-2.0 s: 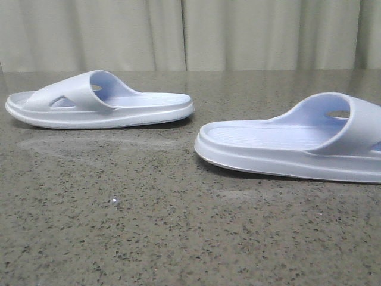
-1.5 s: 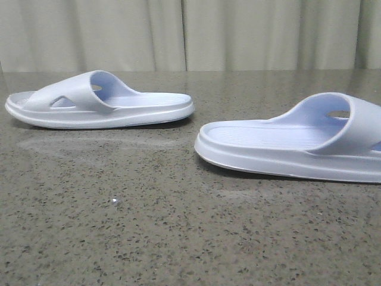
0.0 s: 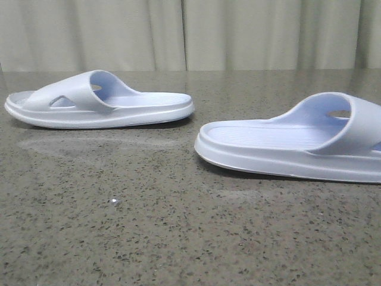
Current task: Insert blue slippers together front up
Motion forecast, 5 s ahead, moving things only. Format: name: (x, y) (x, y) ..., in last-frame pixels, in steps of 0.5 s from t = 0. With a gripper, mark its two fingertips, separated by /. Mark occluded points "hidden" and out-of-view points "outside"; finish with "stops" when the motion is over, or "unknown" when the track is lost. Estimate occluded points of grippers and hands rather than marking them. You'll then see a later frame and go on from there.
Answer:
light blue slipper: (318, 142) (318, 142) (318, 142) (318, 142) (318, 142) (318, 142) (313, 141) (308, 140) (306, 139) (305, 139) (299, 112)
left gripper: outside outside outside outside outside outside outside (5, 57)/(0, 89) (29, 80)/(10, 100) (35, 92)/(18, 106) (34, 95)/(20, 106)

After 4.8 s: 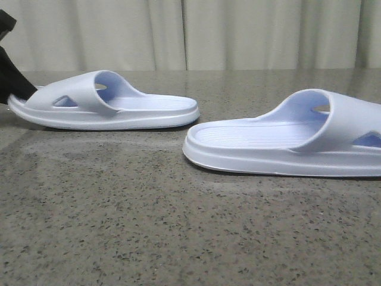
light blue slipper: (104, 104) (89, 87) (87, 66) (96, 44) (94, 46) (87, 69) (85, 63) (100, 49) (95, 60) (98, 84) (102, 100)
light blue slipper: (305, 138) (289, 72) (276, 29) (265, 27) (233, 39) (168, 53) (146, 58) (163, 44) (162, 65) (163, 80) (161, 83)
left gripper: (34, 95)/(20, 106) outside outside (12, 21)/(0, 36) (17, 13)/(4, 27) (27, 9)/(12, 25) (27, 8)/(13, 23) (34, 3)/(18, 16) (27, 6)/(12, 22) (27, 46)/(12, 60) (26, 58)/(5, 81)
right gripper: outside outside outside (360, 18)/(372, 36) (316, 39)/(329, 53) (245, 48)/(257, 59) (216, 61)/(229, 72) (229, 48)/(240, 66) (276, 10)/(282, 26) (295, 2)/(299, 15) (297, 3)/(302, 16)

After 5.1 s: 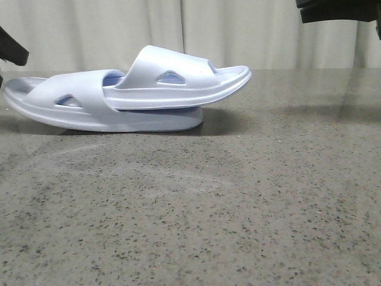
right gripper: (297, 4)/(302, 17) (308, 12)/(311, 26) (319, 20)/(321, 36) outside outside outside outside outside outside outside outside

